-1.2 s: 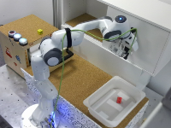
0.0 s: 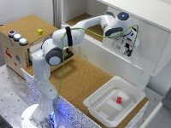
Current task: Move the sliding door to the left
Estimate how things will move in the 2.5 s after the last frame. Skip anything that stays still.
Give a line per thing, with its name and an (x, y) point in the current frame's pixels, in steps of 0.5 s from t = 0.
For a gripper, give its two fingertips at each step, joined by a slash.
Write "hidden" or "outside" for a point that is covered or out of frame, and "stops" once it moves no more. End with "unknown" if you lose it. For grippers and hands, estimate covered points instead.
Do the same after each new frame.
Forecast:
white sliding cabinet door: (133, 39) (132, 39) (130, 38) (127, 37) (124, 35) (122, 34)
gripper: (131, 46)/(123, 41) (128, 44)/(125, 43) (126, 43)/(123, 42) (123, 42)/(120, 40) (120, 40)/(117, 39) (117, 39)/(114, 37)

